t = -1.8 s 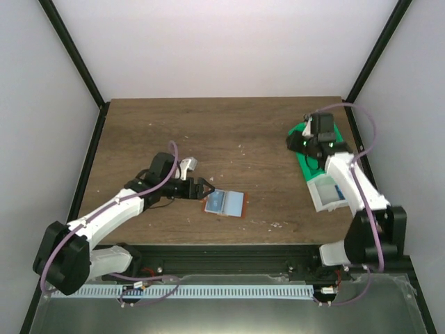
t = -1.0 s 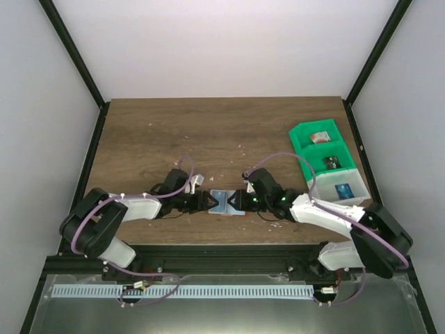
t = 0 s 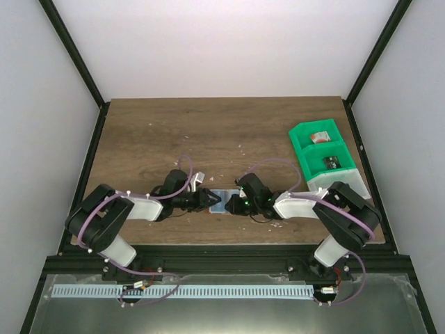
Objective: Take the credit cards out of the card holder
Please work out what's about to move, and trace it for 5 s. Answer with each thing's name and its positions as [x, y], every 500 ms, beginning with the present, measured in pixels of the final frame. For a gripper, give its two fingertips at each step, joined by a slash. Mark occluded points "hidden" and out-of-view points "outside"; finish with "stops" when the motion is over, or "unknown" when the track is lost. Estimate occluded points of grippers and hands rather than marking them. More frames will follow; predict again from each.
robot's right gripper: [225, 207]/[228, 207] [226, 207]/[227, 207] [226, 207]/[227, 207] [226, 207]/[226, 207] [225, 208]/[226, 208] [226, 206]/[229, 206] [224, 203]/[227, 203] [230, 200]/[232, 201] [242, 202]/[244, 202] [230, 202]/[232, 202] [230, 205]/[230, 205]

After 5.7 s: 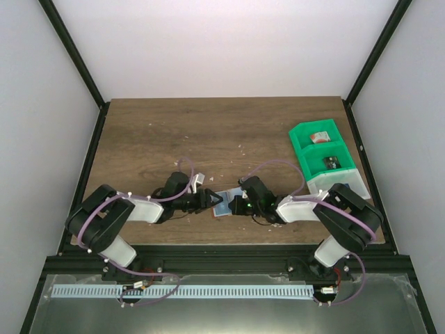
blue credit card: [221, 203] [221, 203] [222, 202] [222, 202] [222, 202] [222, 202] [222, 202] [222, 204] [225, 202] [228, 201] [240, 204]
robot's left gripper: [215, 201]/[223, 198] [216, 204]/[225, 200] [217, 205]/[227, 201] [213, 202]/[224, 198] [214, 197]/[224, 193] [215, 203]/[225, 199] [216, 204]/[226, 199] [219, 202]/[226, 199] [223, 202]/[229, 199] [226, 201]/[232, 199] [235, 201]/[242, 198]
robot's right gripper: [229, 205]/[229, 205] [230, 205]/[230, 205] [231, 204]/[231, 204] [230, 205]/[230, 205] [230, 205]/[230, 205] [230, 205]/[230, 205] [230, 206]/[230, 206] [230, 207]/[230, 207] [231, 207]/[232, 207] [237, 203]/[239, 203] [250, 193]/[255, 194]

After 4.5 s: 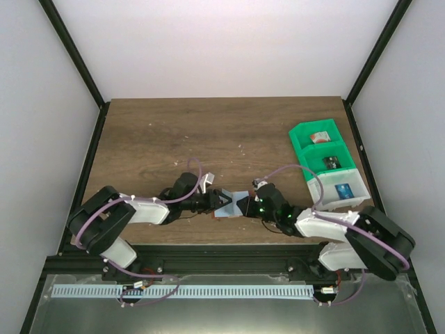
blue credit card: [227, 201] [240, 204] [240, 203] [238, 203] [238, 203] [237, 203] [236, 203] [236, 203] stops
robot's left gripper: [226, 201]/[232, 199] [235, 201]/[242, 198] [228, 201]/[234, 199] [227, 203]/[233, 201] [230, 202]/[234, 200] [229, 203]/[234, 201] [228, 204]/[233, 202] [230, 204]/[232, 203] [226, 203]/[226, 203] stops
robot's right gripper: [237, 202]/[240, 203] [250, 193]/[255, 194] [249, 202]/[255, 202] [246, 206]/[248, 207] [247, 207]/[247, 207] [243, 201]/[245, 201] stops

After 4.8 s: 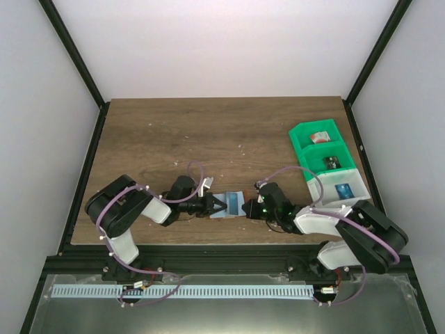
blue credit card: [232, 203] [232, 203] [231, 202] [229, 202] [225, 198] [220, 194] [216, 185] [222, 172] [232, 176] [234, 182] [234, 189]
robot's left gripper: [227, 204]/[227, 204] [227, 205]/[227, 205] [226, 204]/[226, 204] [224, 203]/[224, 203] [221, 202]/[221, 202] [216, 198]/[216, 198] [211, 189]/[211, 189] [216, 178]/[216, 178] [224, 179]/[224, 179] [227, 191]/[227, 191] [227, 193]/[227, 193]
robot's right gripper: [243, 206]/[243, 206] [237, 205]/[239, 205] [236, 206]/[237, 206] [236, 206]/[237, 206] [236, 206]/[237, 206] [236, 206]/[237, 206] [237, 205]/[239, 205] [239, 177]/[246, 177] [245, 178]/[253, 171] [242, 198]/[245, 186] [239, 197]/[240, 191]

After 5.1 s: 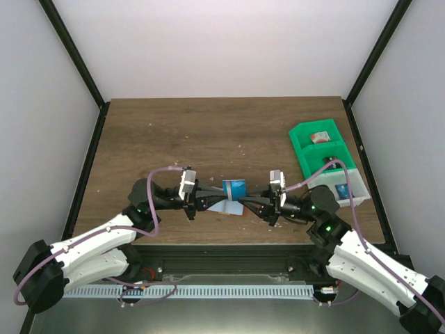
blue credit card: [234, 190] [236, 180] [238, 171] [235, 169] [224, 178] [225, 182] [226, 196] [226, 201] [232, 201] [264, 182] [296, 163]
robot's left gripper: [227, 193]/[227, 193] [224, 179]/[226, 192] [205, 163]/[215, 168] [213, 176]/[216, 171] [217, 179]/[217, 179] [216, 183]/[216, 183] [217, 197]/[217, 197] [217, 201]/[217, 201] [218, 202]/[218, 202] [206, 171]/[219, 185] [181, 164]/[203, 174]
robot's right gripper: [238, 198]/[239, 194] [239, 195]/[239, 195] [251, 167]/[251, 167] [240, 175]/[240, 175] [234, 181]/[234, 181] [229, 192]/[241, 176] [236, 197]/[244, 190] [237, 198]/[238, 197] [234, 204]/[234, 204] [257, 179]/[257, 179] [290, 160]/[290, 160]

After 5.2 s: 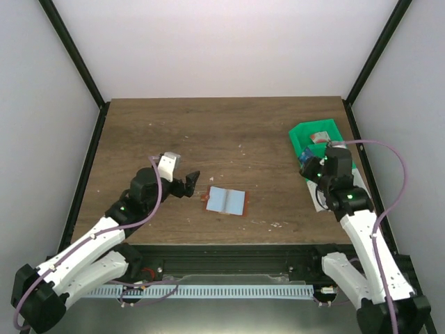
blue credit card: [307, 157] [319, 173] [332, 184] [341, 191] [342, 192] [342, 191] [342, 191] [340, 191] [340, 191] hidden [340, 191]
robot's left gripper: [175, 161]/[199, 171] [174, 166]/[198, 175] [174, 169]/[198, 179] [178, 168]/[202, 178] [191, 173]/[212, 189] [188, 174]/[209, 191] [189, 174]/[210, 192] [189, 174]/[210, 192] [189, 175]/[210, 191] [189, 176]/[202, 181] [210, 193]/[220, 193]
robot's right gripper: [307, 160]/[307, 160] [317, 174]/[317, 174] [330, 183]/[330, 183] [343, 178]/[343, 178] [344, 182]/[344, 182] [343, 185]/[343, 185] [348, 183]/[349, 185] [358, 182]/[363, 190] [349, 169]/[356, 180] [278, 158]/[293, 165] [238, 192]/[244, 194]

